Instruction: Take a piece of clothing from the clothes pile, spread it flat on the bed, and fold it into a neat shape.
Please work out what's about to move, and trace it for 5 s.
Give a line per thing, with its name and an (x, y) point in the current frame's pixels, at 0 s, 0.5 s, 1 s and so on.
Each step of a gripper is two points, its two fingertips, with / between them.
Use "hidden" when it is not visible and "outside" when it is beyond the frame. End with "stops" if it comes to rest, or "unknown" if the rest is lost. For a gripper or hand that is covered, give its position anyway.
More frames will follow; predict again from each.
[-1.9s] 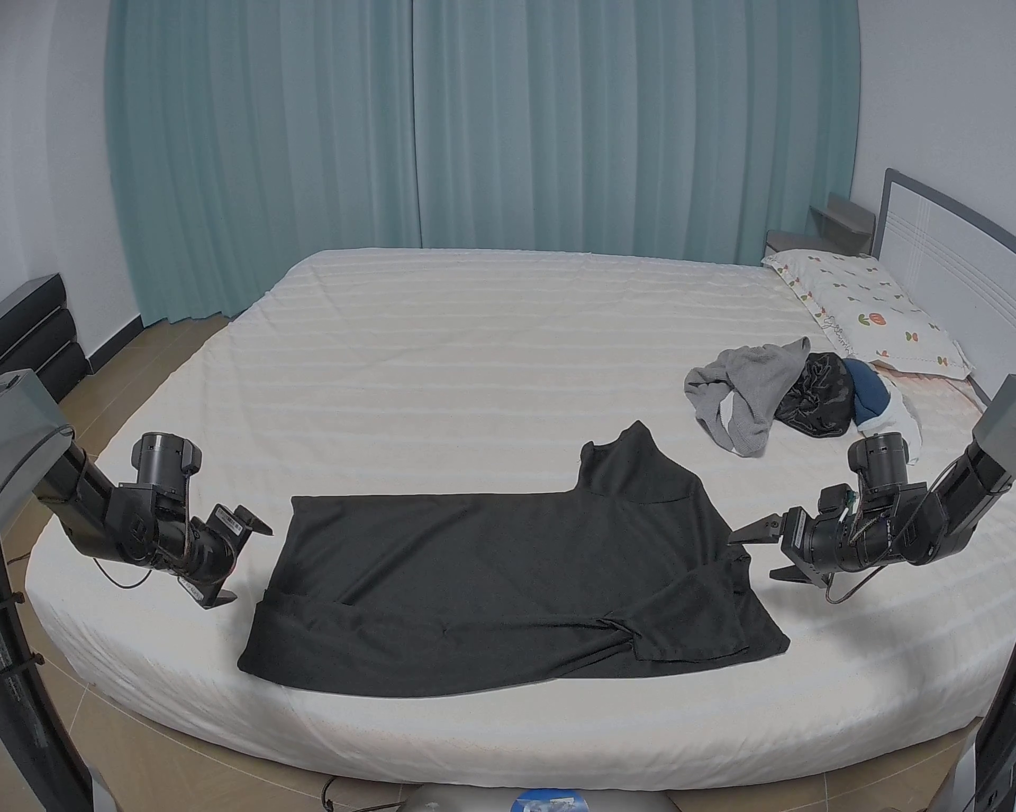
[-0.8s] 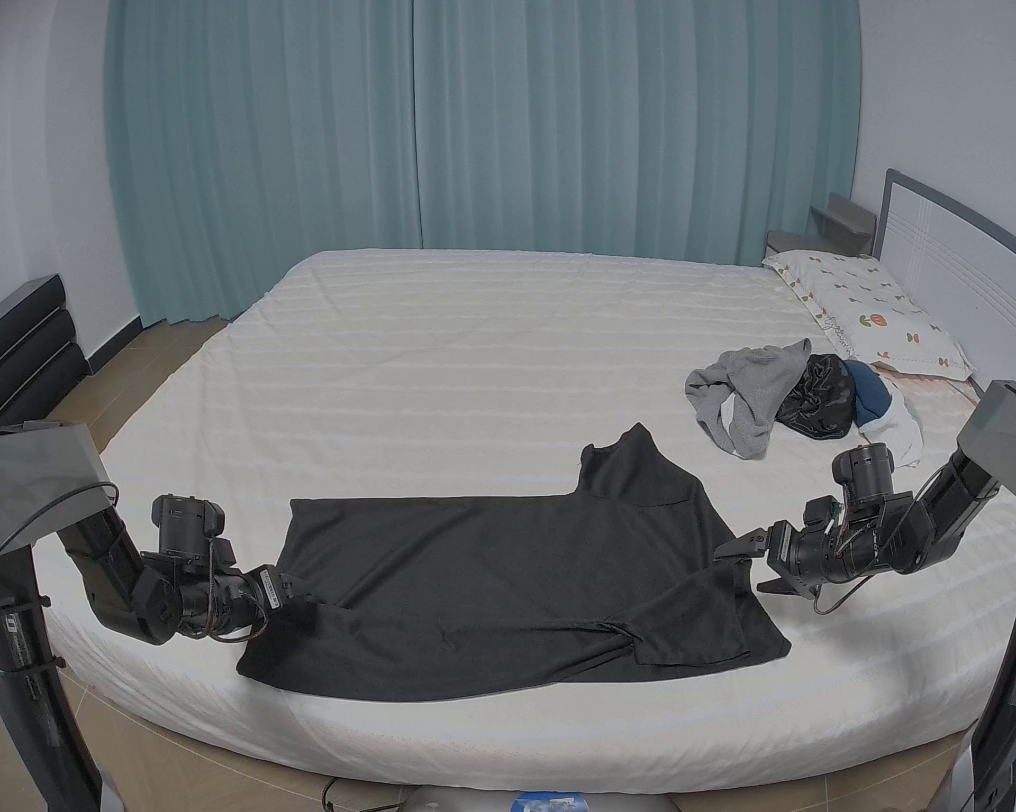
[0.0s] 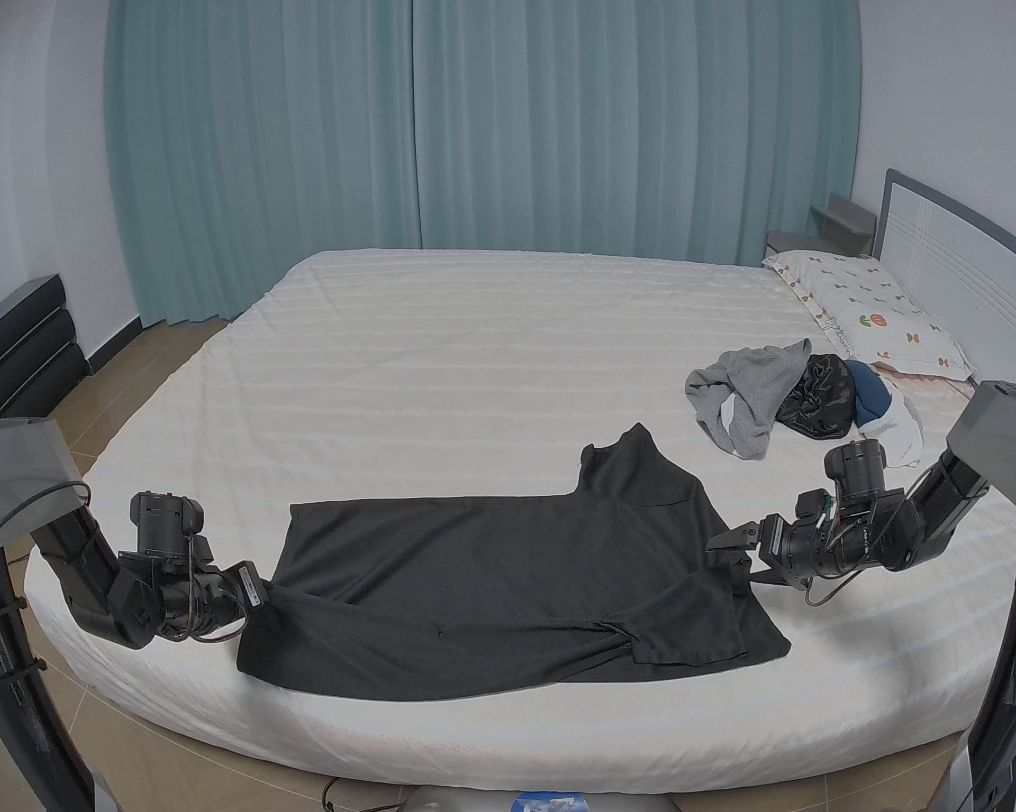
robot's left gripper: (261, 598)/(264, 597) (261, 599)/(265, 597) (260, 602)/(263, 600) (247, 611)/(280, 593) (249, 602)/(294, 563) (258, 593)/(300, 553) (259, 605)/(302, 569) (264, 594)/(266, 592) (250, 587)/(252, 585) (237, 582)/(239, 580) (212, 572)/(214, 570)
robot's right gripper: (708, 545)/(750, 575) (689, 547)/(732, 566) (701, 570)/(718, 574) (715, 578)/(718, 579) (714, 571)/(717, 572) (714, 574)/(717, 575) (714, 573)/(717, 574) (717, 571)/(719, 572) (736, 560)/(739, 561) (763, 557)/(766, 558) (778, 557)/(780, 559)

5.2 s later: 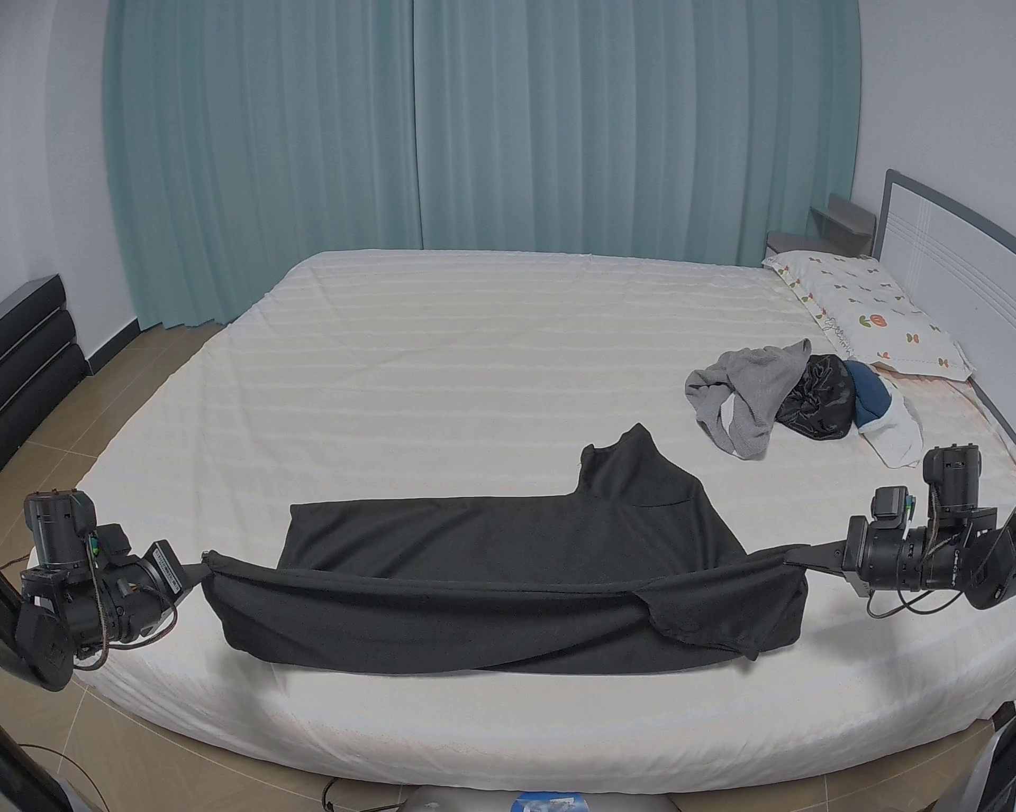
black T-shirt: (522, 579) (522, 578) (519, 575) (520, 575) (524, 580) (527, 585) (529, 584) (529, 586) (529, 598) (529, 609) (529, 609)
robot's left gripper: (206, 575)/(208, 572) (200, 594)/(202, 592) (186, 581)/(188, 579) (185, 577)/(187, 575) (209, 613)/(211, 611) (231, 591)/(233, 589) (263, 585)/(267, 581) (246, 601)/(286, 555) (239, 584)/(270, 529) (250, 552)/(282, 498) (274, 532)/(310, 488)
robot's right gripper: (788, 555)/(789, 557) (803, 567)/(805, 569) (804, 568)/(806, 570) (803, 571)/(804, 572) (798, 586)/(800, 588) (761, 559)/(763, 560) (732, 556)/(735, 558) (716, 528)/(748, 569) (721, 509)/(745, 561) (720, 514)/(744, 566) (715, 523)/(740, 575)

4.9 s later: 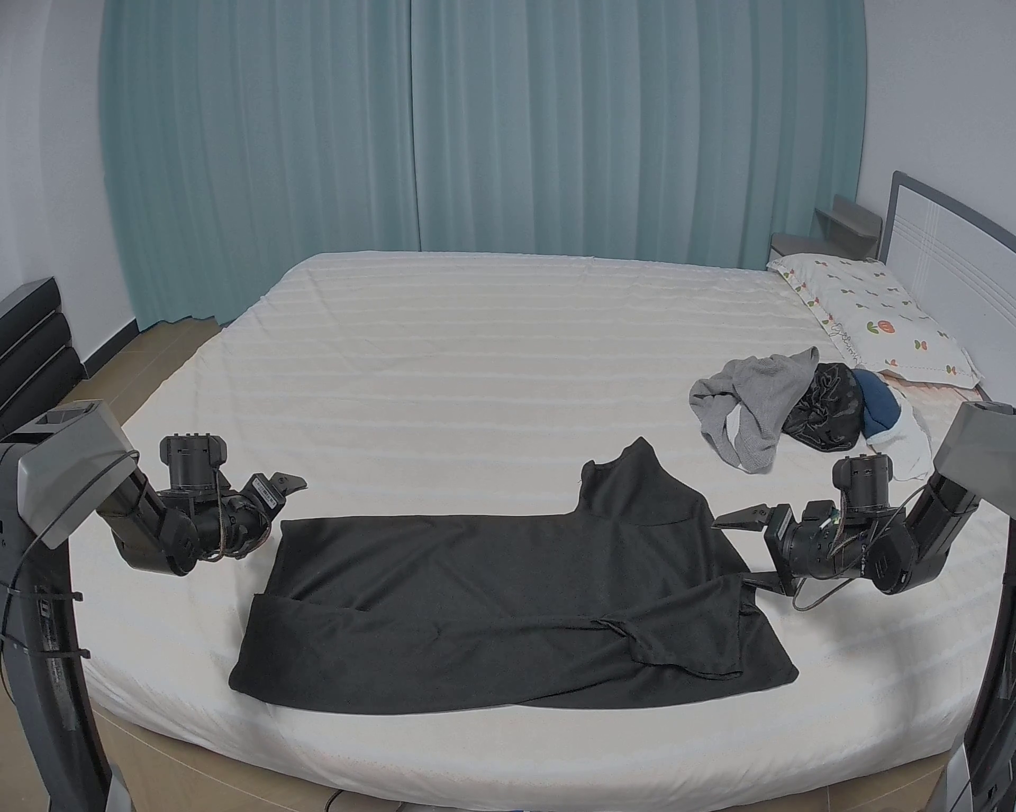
black T-shirt: (529, 609) (529, 607) (524, 604) (523, 604) (522, 603) (512, 589) (508, 581) stops
robot's left gripper: (268, 532)/(305, 487) (291, 526)/(303, 513) (280, 505)/(282, 503) (277, 499)/(279, 496) (277, 499)/(279, 497) (274, 490)/(276, 487) (268, 482)/(270, 479) (261, 475)/(263, 472) stops
robot's right gripper: (716, 522)/(740, 574) (714, 517)/(739, 568) (688, 462)/(724, 507) (662, 457)/(703, 491) (675, 486)/(683, 492) (699, 462)/(701, 464) (706, 453)/(708, 455) (706, 448)/(708, 450) (705, 441)/(707, 442) (709, 445)/(711, 446) (717, 442)/(719, 444)

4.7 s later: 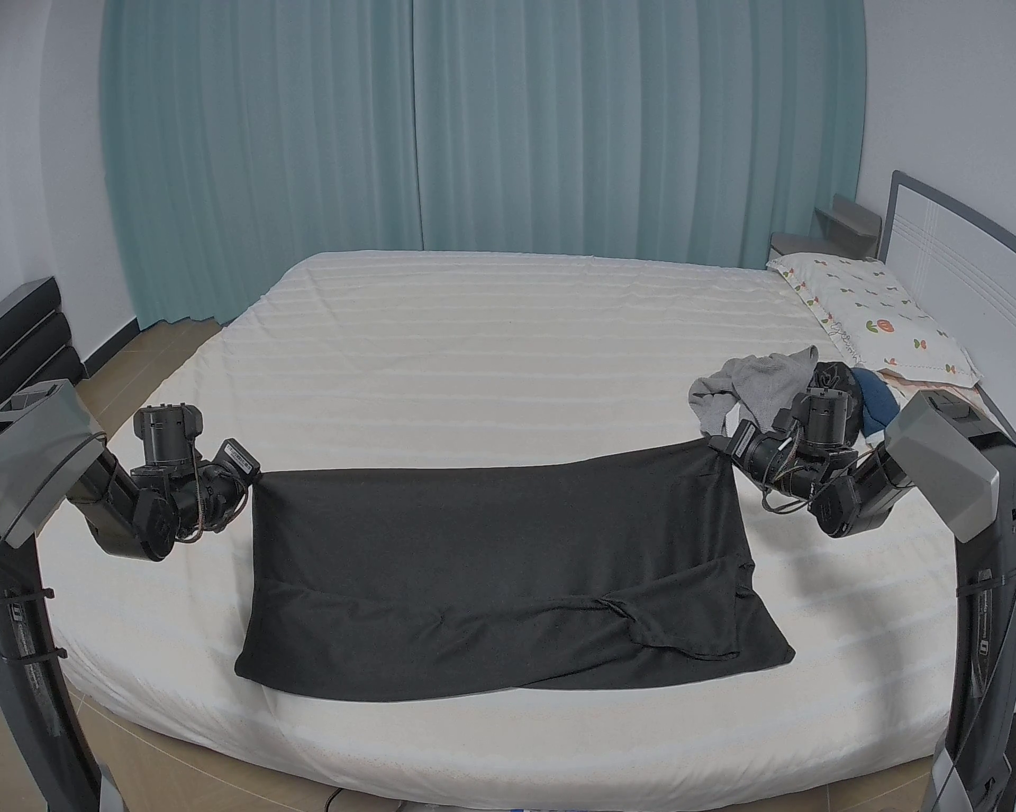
black T-shirt: (506, 574) (506, 576) (506, 577) (510, 587) (519, 607) (522, 616) stops
robot's left gripper: (254, 477)/(256, 475) (254, 479)/(256, 476) (254, 484)/(256, 481) (251, 501)/(253, 498) (243, 526)/(245, 523) (248, 575)/(257, 565) (230, 569)/(267, 521) (239, 559)/(270, 507) (240, 570)/(271, 518) (238, 588)/(270, 536) (242, 603)/(277, 551)
robot's right gripper: (716, 440)/(718, 442) (717, 445)/(719, 447) (716, 452)/(718, 454) (720, 472)/(722, 474) (732, 514)/(734, 516) (715, 551)/(740, 562) (710, 495)/(748, 525) (671, 525)/(714, 552) (699, 550)/(701, 552) (715, 568)/(718, 569) (704, 546)/(748, 586)

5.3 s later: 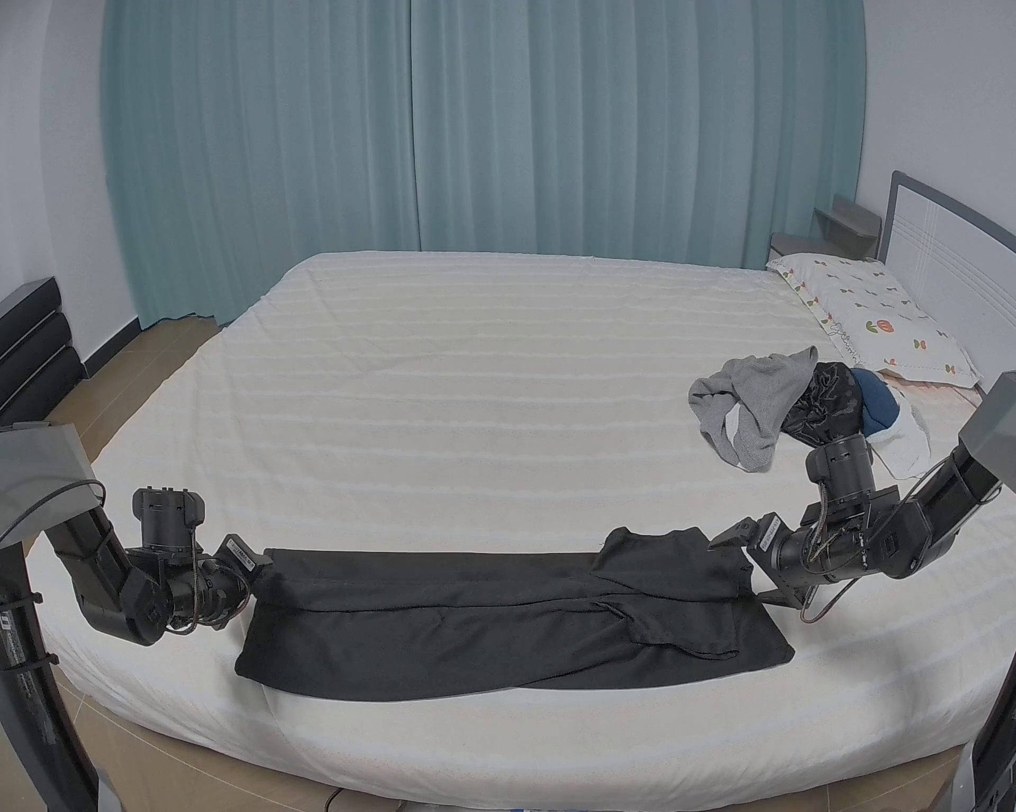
black T-shirt: (519, 619) (519, 619) (518, 616) (516, 595) (516, 596) (518, 611) stops
robot's left gripper: (254, 589)/(271, 564) (261, 578)/(263, 575) (261, 574)/(263, 571) (254, 517)/(256, 514) (251, 504)/(253, 501) (257, 597)/(259, 595) (229, 601)/(271, 557) (255, 573)/(288, 534) (267, 555)/(269, 553) stops
robot's right gripper: (711, 545)/(757, 594) (685, 551)/(731, 604) (699, 568)/(702, 571) (698, 482)/(700, 485) (698, 480)/(700, 484) (709, 567)/(712, 570) (706, 512)/(748, 559) (703, 491)/(738, 541) (708, 497)/(742, 545) (713, 528)/(730, 548) (732, 538)/(734, 540)

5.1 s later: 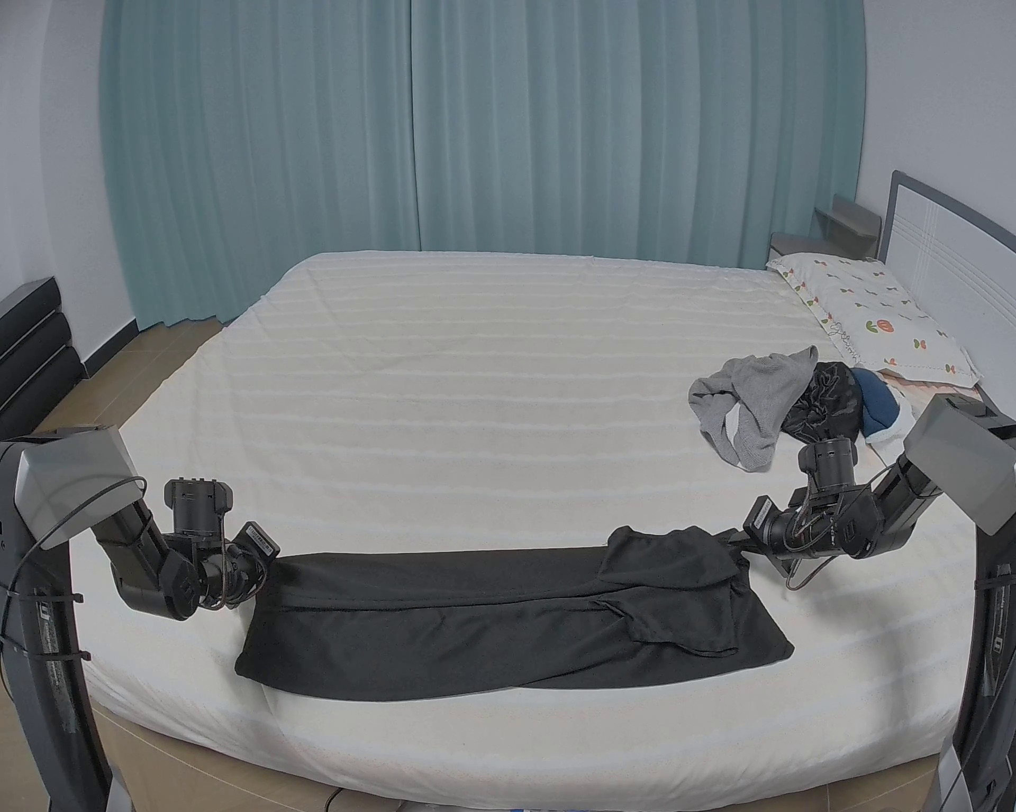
black T-shirt: (519, 617) (519, 617) (519, 614) (519, 596) (518, 567) (518, 566) (518, 566) (518, 566) (516, 565) (515, 572) (515, 581)
robot's left gripper: (268, 562)/(270, 559) (244, 584)/(280, 535) (233, 610)/(267, 554) (237, 648)/(272, 593) (244, 643)/(282, 590) (272, 619)/(275, 616) (273, 623)/(275, 620) (271, 621)/(274, 618) (265, 611)/(267, 608) (254, 613)/(256, 610) (251, 635)/(264, 622)
robot's right gripper: (733, 539)/(736, 542) (731, 511)/(766, 558) (759, 533)/(792, 585) (752, 554)/(783, 608) (740, 565)/(772, 617) (716, 578)/(753, 627) (714, 579)/(752, 626) (729, 603)/(733, 607) (736, 607)/(738, 610) (746, 630)/(748, 633) (741, 645)/(756, 655)

